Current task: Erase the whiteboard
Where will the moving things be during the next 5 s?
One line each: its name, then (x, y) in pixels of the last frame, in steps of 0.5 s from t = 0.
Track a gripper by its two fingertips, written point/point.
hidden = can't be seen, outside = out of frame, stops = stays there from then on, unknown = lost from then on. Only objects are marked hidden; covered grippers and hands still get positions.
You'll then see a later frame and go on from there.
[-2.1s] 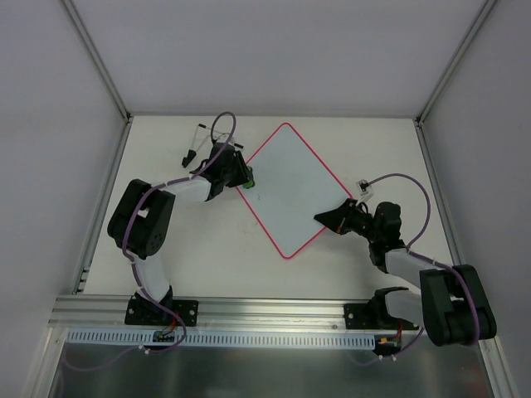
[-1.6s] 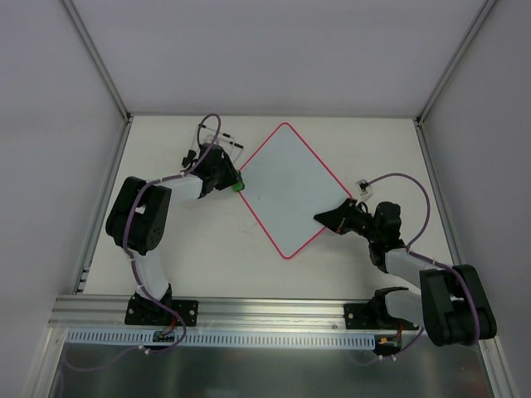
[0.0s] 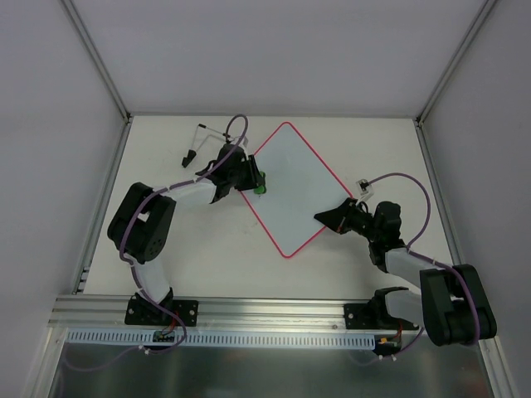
red-framed whiteboard: (290, 189) (290, 189) (288, 189) (290, 187) (290, 187) (285, 193) (273, 202) (272, 203) stops
green bone-shaped eraser: (259, 183) (265, 200) (251, 205) (258, 181) (278, 168) (249, 185) (219, 215) (210, 220) (232, 178) (248, 164) (247, 171)
robot's left gripper: (258, 183)/(264, 182) (263, 201)/(270, 200) (248, 204)/(255, 202) (257, 181)/(263, 179) (283, 164)/(289, 164) (246, 184)/(252, 182) (217, 213)/(224, 211) (205, 222)/(212, 220) (228, 177)/(235, 175) (243, 158)/(250, 158) (255, 165)/(263, 165)
robot's right gripper: (315, 215)/(315, 215) (315, 215)/(315, 215) (314, 215)/(314, 215) (314, 214)/(315, 214) (314, 214)/(315, 214) (312, 217)/(312, 217) (307, 224)/(307, 224) stops

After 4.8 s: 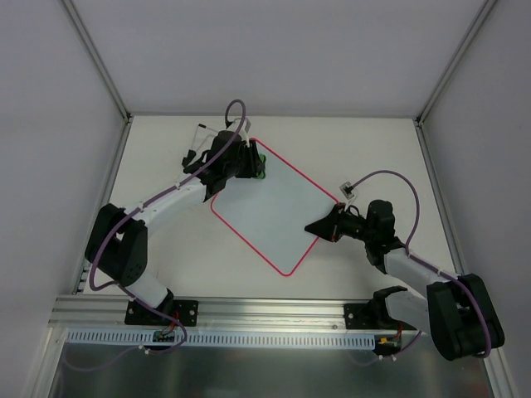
red-framed whiteboard: (271, 206) (270, 207) (269, 207) (271, 203) (266, 186) (253, 162) (239, 132) (228, 107) (223, 114) (223, 116) (224, 118)
green bone-shaped eraser: (260, 167) (229, 178) (203, 208) (195, 231) (195, 235) stops
robot's left gripper: (255, 165)/(263, 165) (231, 176)/(238, 175) (200, 204)/(207, 201) (189, 233)/(196, 229) (183, 236)/(201, 226) (177, 218)/(200, 206) (151, 201)/(183, 194) (136, 211)/(169, 201) stops
robot's right gripper: (305, 227)/(306, 227) (305, 228)/(305, 228) (305, 228)/(305, 228) (307, 222)/(308, 222) (303, 188)/(303, 188) (295, 170)/(295, 170) (278, 126)/(278, 126) (263, 104)/(263, 104) (257, 108)/(257, 108) (254, 115)/(254, 115) (257, 119)/(257, 119)

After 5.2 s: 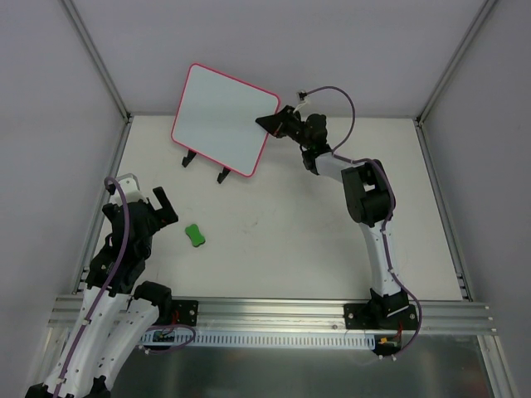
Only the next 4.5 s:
red-framed whiteboard: (225, 119) (219, 132) stops
robot's left gripper: (135, 212)/(167, 201) (135, 212)/(167, 201) (135, 211)/(168, 201) (136, 212)/(168, 201) (136, 212)/(168, 201) (134, 212)/(167, 201) (131, 212)/(163, 201) (135, 217)/(167, 211) (127, 222)/(160, 216) (125, 225)/(158, 218)
robot's right gripper: (257, 120)/(257, 120) (254, 131)/(254, 131) (253, 137)/(253, 137) (250, 146)/(253, 147) (258, 150)/(265, 150) (305, 160)/(315, 163) (339, 170)/(359, 171) (383, 184)/(416, 189) (405, 206)/(445, 210) (399, 209)/(439, 211)

